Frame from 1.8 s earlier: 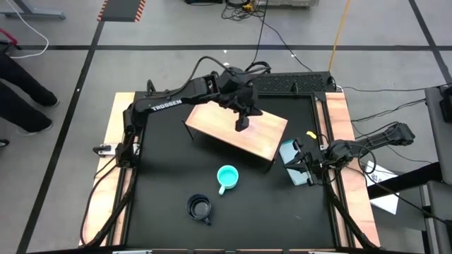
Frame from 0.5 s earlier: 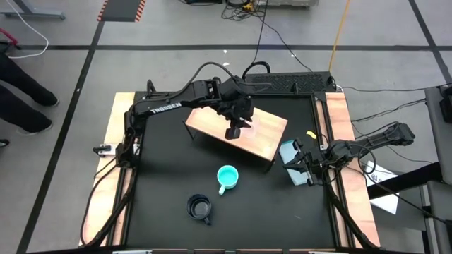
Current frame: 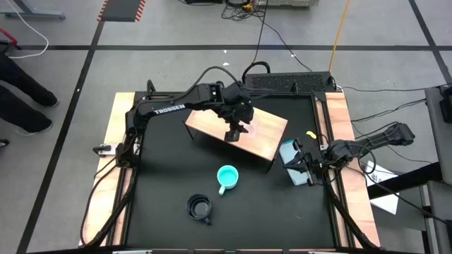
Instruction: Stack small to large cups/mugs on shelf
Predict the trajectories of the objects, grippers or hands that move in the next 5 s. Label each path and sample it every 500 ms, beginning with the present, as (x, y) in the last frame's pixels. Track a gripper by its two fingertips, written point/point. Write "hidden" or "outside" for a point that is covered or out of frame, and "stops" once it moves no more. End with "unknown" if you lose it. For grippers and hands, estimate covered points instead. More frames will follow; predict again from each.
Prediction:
small clear pink cup: (248, 126) (248, 126) (248, 126) (248, 126) (248, 124) (246, 115) (245, 107) (238, 101) (228, 93) (213, 91) (204, 96)
left gripper: (248, 133)/(251, 119) (247, 132)/(251, 120) (249, 131)/(251, 121) (249, 131)/(251, 123) (250, 128)/(250, 126) (250, 120)/(249, 118) (249, 112)/(249, 110) (242, 106)/(241, 104) (232, 98)/(232, 96) (218, 95)/(217, 93) (209, 101)/(209, 98)

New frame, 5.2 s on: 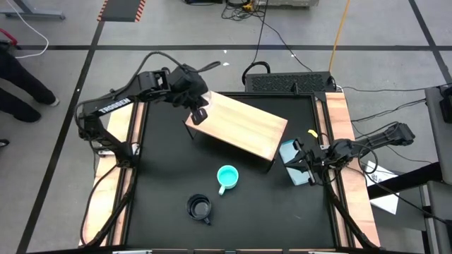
small clear pink cup: (201, 98) (203, 102) (203, 105) (203, 108) (204, 110) (204, 113) (206, 114) stops
left gripper: (208, 104)/(208, 102) (210, 108)/(209, 105) (212, 109)/(211, 107) (213, 110)/(212, 107) (213, 111)/(213, 109) (214, 114)/(214, 112) (215, 115)/(215, 113) (216, 115)/(215, 113) (216, 116)/(216, 112) (214, 118)/(216, 110) (213, 119)/(216, 107)

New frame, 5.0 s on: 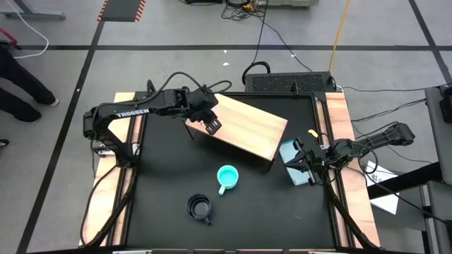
left gripper: (213, 119)/(216, 107) (202, 118)/(206, 105) (190, 117)/(194, 105) (178, 120)/(181, 114) (182, 134)/(182, 132) (181, 140)/(180, 138) (174, 142)/(174, 140) (179, 151)/(179, 149) (185, 157)/(185, 156) (192, 163)/(192, 162) (207, 170)/(206, 168)

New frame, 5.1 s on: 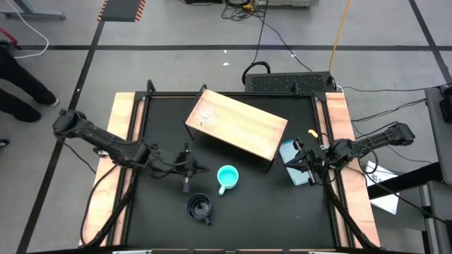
left gripper: (210, 171)/(210, 169) (225, 176)/(225, 174) (230, 176)/(229, 173) (232, 187)/(232, 178) (230, 185)/(230, 173) (225, 183)/(227, 173) (220, 181)/(224, 172) (218, 180)/(224, 172) (217, 179)/(226, 172) (217, 177)/(222, 172) (216, 173)/(219, 170)

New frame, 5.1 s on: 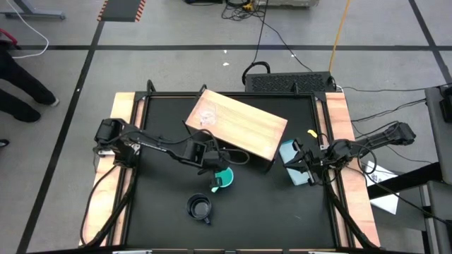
turquoise mug: (222, 177) (219, 172) (218, 169) (214, 167) (212, 165) (213, 165) (218, 158) (224, 145) (235, 135) (236, 127) (234, 121)
left gripper: (216, 172)/(218, 170) (215, 164)/(216, 162) (213, 158)/(215, 156) (209, 156)/(210, 154) (206, 154)/(207, 152) (207, 153)/(207, 151) (210, 146)/(210, 144) (217, 134)/(217, 132) (229, 123)/(229, 120) (231, 116)/(232, 113) (230, 112)/(230, 109)

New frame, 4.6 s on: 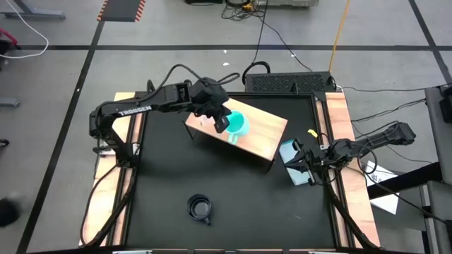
turquoise mug: (236, 125) (234, 122) (232, 122) (229, 119) (231, 121) (232, 122) stops
left gripper: (231, 114)/(232, 111) (229, 112)/(230, 110) (227, 113)/(228, 110) (225, 110)/(226, 108) (226, 112)/(227, 109) (227, 114)/(228, 111) (228, 116)/(229, 113) (228, 117)/(229, 112) (226, 116)/(228, 111) (221, 113)/(223, 107) (215, 109)/(219, 103)

